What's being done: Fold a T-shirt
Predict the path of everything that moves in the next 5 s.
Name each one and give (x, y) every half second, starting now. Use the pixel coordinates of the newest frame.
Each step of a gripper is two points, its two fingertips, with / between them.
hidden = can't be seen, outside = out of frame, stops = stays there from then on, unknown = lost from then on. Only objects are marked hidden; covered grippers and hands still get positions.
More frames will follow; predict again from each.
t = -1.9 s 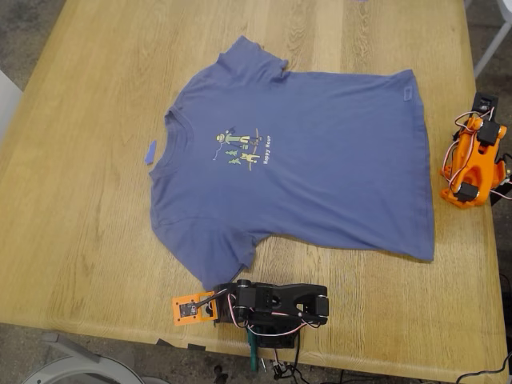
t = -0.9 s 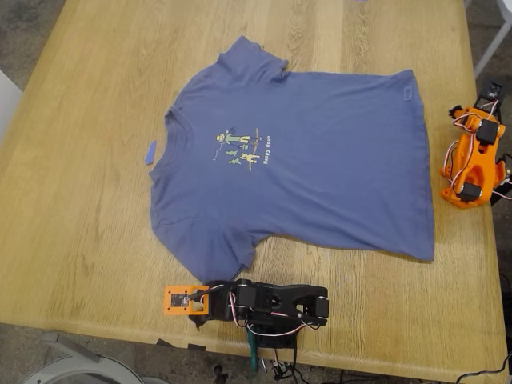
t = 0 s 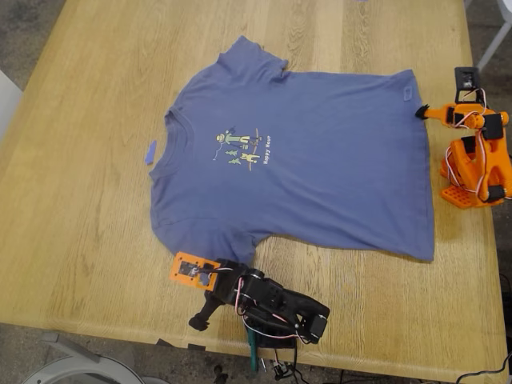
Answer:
left gripper: (196, 325)/(210, 278) (199, 314)/(218, 262) (192, 288)/(224, 246) (191, 235)/(228, 211) (196, 209)/(230, 193) (187, 198)/(222, 182) (177, 197)/(210, 179) (168, 201)/(199, 181) (160, 205)/(188, 183) (156, 203)/(183, 180) (156, 199)/(183, 177)
right gripper: (418, 113)/(436, 114) (417, 133)/(441, 119) (414, 146)/(426, 126) (399, 156)/(404, 132) (374, 173)/(373, 147) (348, 178)/(347, 152) (328, 180)/(327, 156) (321, 179)/(321, 155) (313, 179)/(315, 155) stops

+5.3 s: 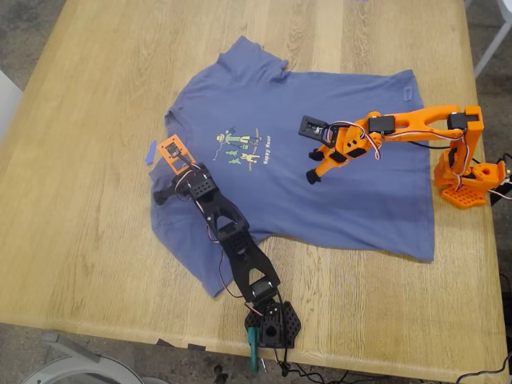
left gripper: (158, 199)/(185, 178) (157, 197)/(184, 178) (157, 197)/(181, 179) (158, 198)/(177, 183) (157, 197)/(178, 182) (156, 197)/(177, 184) (160, 206)/(170, 193) (167, 200)/(173, 193) (172, 195)/(177, 190) (177, 190)/(182, 186) (181, 186)/(186, 182)
right gripper: (310, 179)/(311, 155) (311, 182)/(313, 158) (313, 185)/(314, 161) (315, 186)/(316, 164) (321, 187)/(323, 165) (321, 185)/(323, 163) (320, 183)/(323, 162) (320, 183)/(322, 162) (318, 183)/(320, 162) (314, 183)/(317, 163) (311, 184)/(314, 164)

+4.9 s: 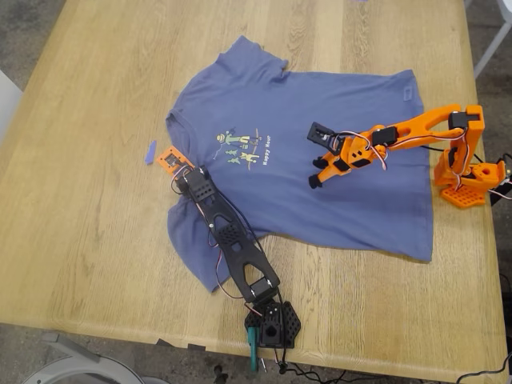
blue T-shirt: (295, 160) (296, 160) (298, 159) (301, 159) (304, 160) (306, 160) (307, 153) (308, 146) (310, 141) (311, 137) (313, 132)
left gripper: (181, 186)/(186, 182) (186, 181)/(190, 178) (194, 174)/(199, 170) (203, 167)/(208, 164) (212, 162)/(218, 159) (222, 157)/(227, 154) (240, 150)/(246, 148) (258, 142)/(265, 142) (272, 140)/(279, 139) (286, 137)/(293, 137) (300, 134)/(306, 135)
right gripper: (312, 183)/(314, 163) (311, 190)/(314, 170) (311, 196)/(313, 176) (311, 196)/(313, 179) (313, 194)/(314, 182) (315, 192)/(315, 185) (314, 169)/(314, 162) (313, 146)/(314, 139) (320, 136)/(321, 130) (327, 126)/(328, 121) (334, 117)/(335, 111)

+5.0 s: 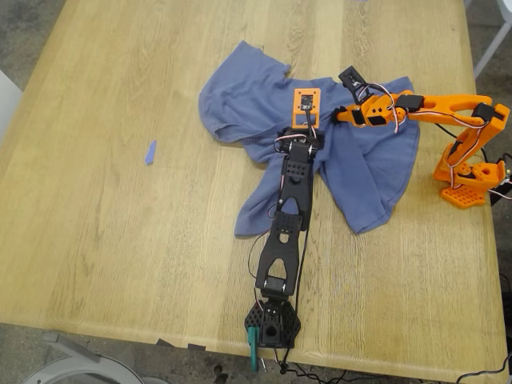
blue T-shirt: (313, 132) (313, 132) (313, 132) (313, 132) (313, 132) (316, 131) (326, 134) (333, 137) stops
left gripper: (300, 134)/(306, 135) (302, 139)/(308, 140) (299, 145)/(306, 146) (294, 148)/(301, 149) (294, 148)/(300, 149) (308, 142)/(314, 142) (350, 152)/(357, 154) (382, 168)/(387, 172) (385, 178)/(390, 182) (382, 184)/(388, 188) (380, 184)/(389, 193)
right gripper: (334, 117)/(335, 111) (334, 117)/(335, 111) (334, 117)/(335, 111) (334, 119)/(336, 114) (337, 118)/(338, 112) (340, 111)/(342, 106) (345, 106)/(346, 100) (350, 102)/(352, 96) (355, 102)/(357, 97) (358, 103)/(360, 98) (360, 104)/(361, 98)

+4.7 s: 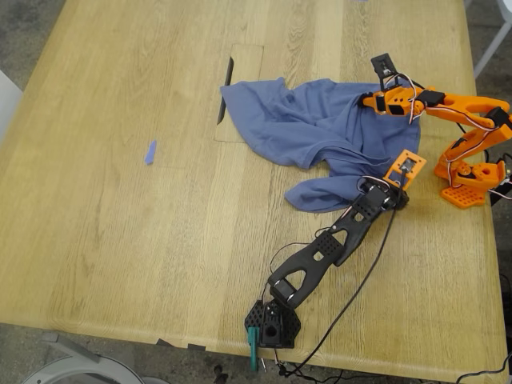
blue T-shirt: (333, 138) (332, 138) (332, 138) (332, 138) (332, 138) (331, 137) (328, 133) (321, 124) (314, 113) (319, 107) (328, 105)
left gripper: (381, 185)/(387, 190) (379, 183)/(390, 195) (366, 172)/(386, 189) (372, 174)/(384, 187) (371, 174)/(378, 182) (365, 171)/(371, 178) (357, 165)/(363, 170) (340, 144)/(347, 148) (326, 123)/(333, 127) (322, 99)/(330, 103) (317, 80)/(328, 83)
right gripper: (359, 103)/(361, 98) (360, 104)/(362, 98) (362, 104)/(363, 98) (363, 106)/(365, 100) (363, 106)/(365, 100) (364, 105)/(365, 100) (363, 101)/(365, 95) (359, 81)/(362, 74) (357, 57)/(361, 49) (363, 32)/(370, 23) (374, 19)/(382, 8)

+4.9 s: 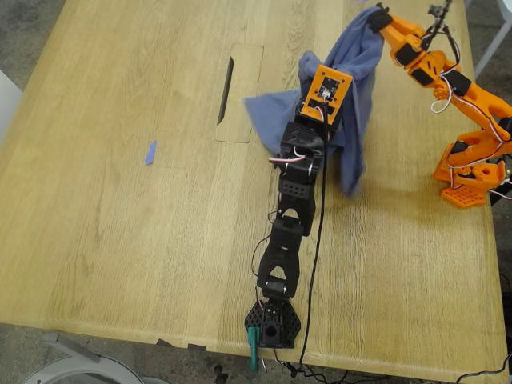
blue T-shirt: (326, 105) (335, 107) (345, 110) (351, 113) (357, 116) (365, 123) (380, 143) (395, 163) (403, 181) (381, 193) (360, 204)
left gripper: (318, 79)/(328, 82) (315, 84)/(328, 87) (313, 89)/(329, 91) (318, 92)/(335, 95) (325, 96)/(344, 99) (336, 104)/(356, 108) (365, 130)/(382, 136) (393, 156)/(409, 164) (409, 179)/(423, 187) (376, 184)/(387, 191) (342, 188)/(351, 195)
right gripper: (371, 19)/(379, 8) (386, 20)/(394, 7) (401, 21)/(410, 5) (414, 24)/(421, 7) (426, 27)/(432, 9) (436, 34)/(440, 16) (437, 59)/(437, 42) (439, 83)/(434, 67) (435, 104)/(426, 89) (408, 110)/(402, 96) (381, 116)/(378, 104)

